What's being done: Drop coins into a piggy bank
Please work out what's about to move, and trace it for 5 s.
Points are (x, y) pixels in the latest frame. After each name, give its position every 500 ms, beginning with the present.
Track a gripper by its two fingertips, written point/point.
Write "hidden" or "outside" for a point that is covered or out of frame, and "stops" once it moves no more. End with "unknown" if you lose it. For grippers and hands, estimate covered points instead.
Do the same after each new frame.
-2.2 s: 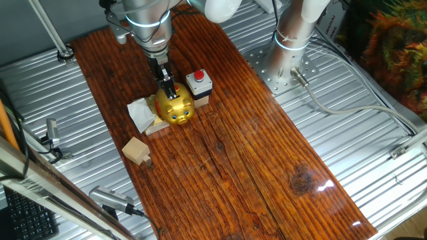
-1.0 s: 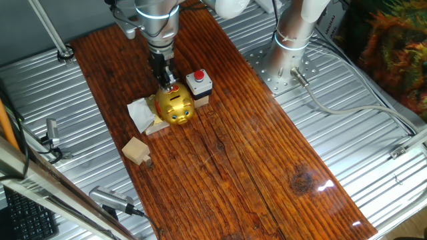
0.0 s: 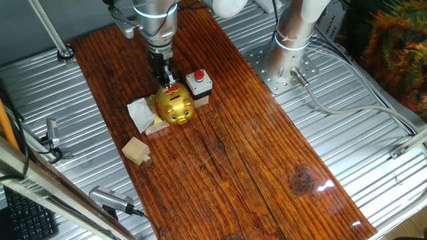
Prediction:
gripper: (165, 90)/(165, 90) (165, 89)/(165, 89) (162, 98)/(162, 98) (149, 122)/(149, 122) (144, 154)/(144, 154) (144, 176)/(144, 176) (144, 176)/(144, 176) (145, 177)/(145, 177) (149, 172)/(149, 172) (150, 170)/(150, 170) (150, 166)/(150, 166)

